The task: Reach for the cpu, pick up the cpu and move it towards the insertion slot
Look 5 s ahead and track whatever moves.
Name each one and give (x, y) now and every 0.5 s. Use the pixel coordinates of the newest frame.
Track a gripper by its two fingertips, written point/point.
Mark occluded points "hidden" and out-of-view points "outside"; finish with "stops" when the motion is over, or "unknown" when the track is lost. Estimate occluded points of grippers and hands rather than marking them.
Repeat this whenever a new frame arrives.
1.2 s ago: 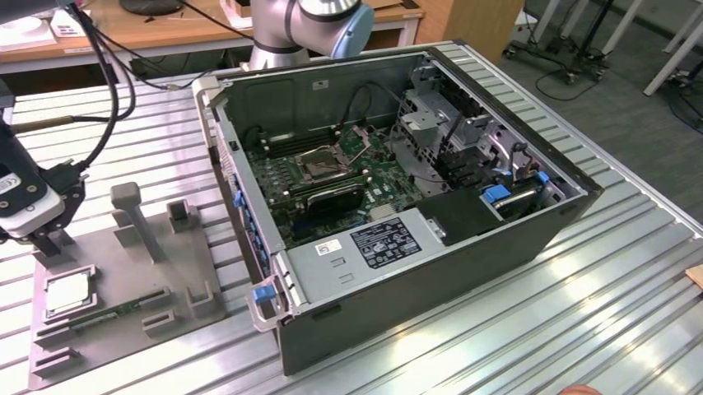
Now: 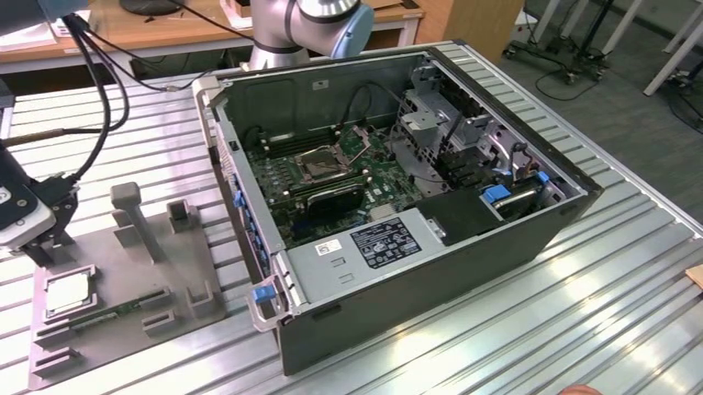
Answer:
black two-finger gripper: (42, 266)/(48, 263) (43, 269)/(50, 267) (45, 273)/(51, 270) (46, 276)/(53, 274) (48, 279)/(54, 277) (49, 281)/(55, 279) (49, 281)/(56, 279) (49, 282)/(56, 280) (50, 283)/(57, 281) (52, 286)/(59, 284) (55, 289)/(62, 286)

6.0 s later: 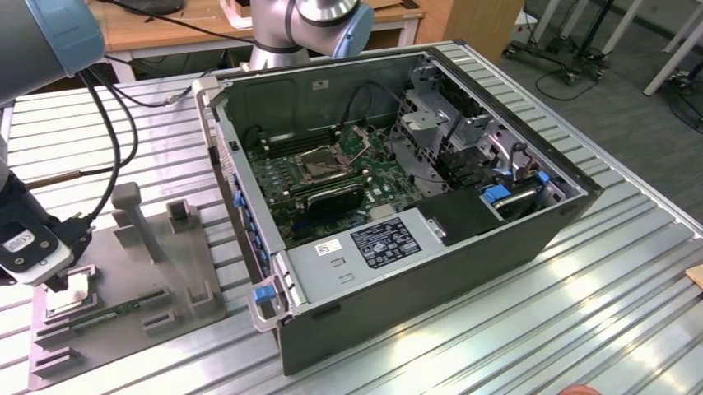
black two-finger gripper: (56, 291)/(64, 289) (46, 294)/(72, 285) (39, 296)/(79, 283) (34, 297)/(85, 281) (36, 299)/(86, 283) (38, 301)/(88, 284) (40, 302)/(90, 286) stops

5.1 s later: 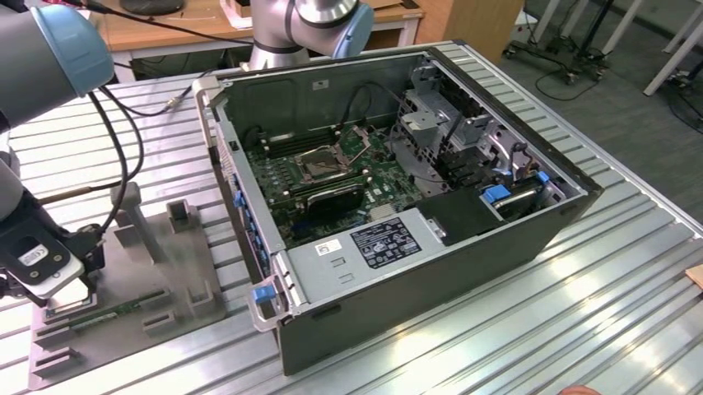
square silver CPU chip: (67, 292) (67, 292) (67, 292) (67, 292) (65, 290) (60, 285) (55, 280) (49, 275) (44, 270) (39, 266) (36, 264)
black two-finger gripper: (44, 305)/(92, 290) (45, 305)/(91, 290) (46, 305)/(90, 291) (46, 305)/(90, 291) (44, 303)/(88, 288) (39, 298)/(84, 284) (33, 293)/(79, 279) (27, 288)/(74, 274) (20, 283)/(69, 269) (15, 279)/(65, 265) (12, 276)/(62, 262)

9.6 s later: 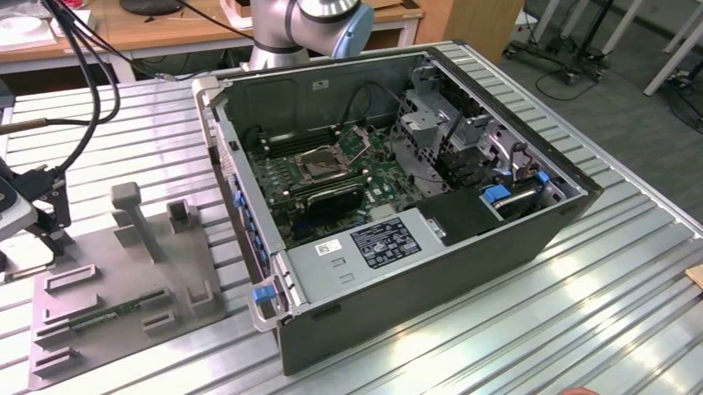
square silver CPU chip: (27, 256) (25, 253) (21, 248) (14, 239) (12, 237) (11, 236) (9, 233) (6, 228) (3, 224) stops
black two-finger gripper: (3, 268)/(55, 253) (1, 265)/(53, 251) (0, 260)/(49, 246) (0, 252)/(43, 238) (0, 250)/(40, 236) (0, 249)/(40, 235) (0, 247)/(37, 232) (0, 242)/(33, 228) (0, 238)/(30, 224) stops

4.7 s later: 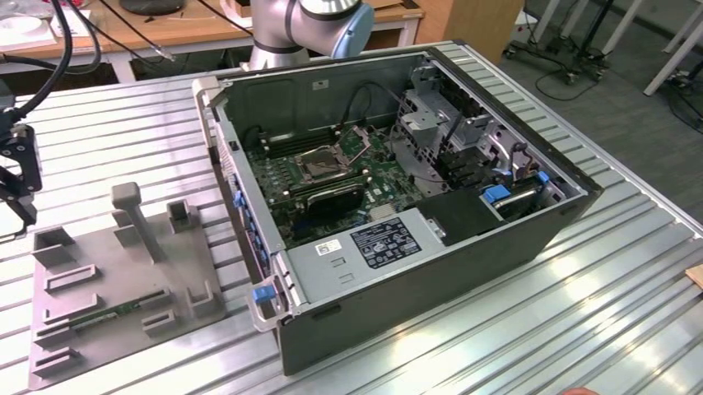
black two-finger gripper: (0, 236)/(27, 222) (0, 235)/(25, 220) (0, 233)/(24, 219) (0, 232)/(22, 218) (0, 230)/(21, 216) (0, 228)/(19, 214) (0, 227)/(17, 212) (0, 226)/(16, 212) (0, 225)/(16, 211) (0, 223)/(13, 208) (0, 220)/(11, 206)

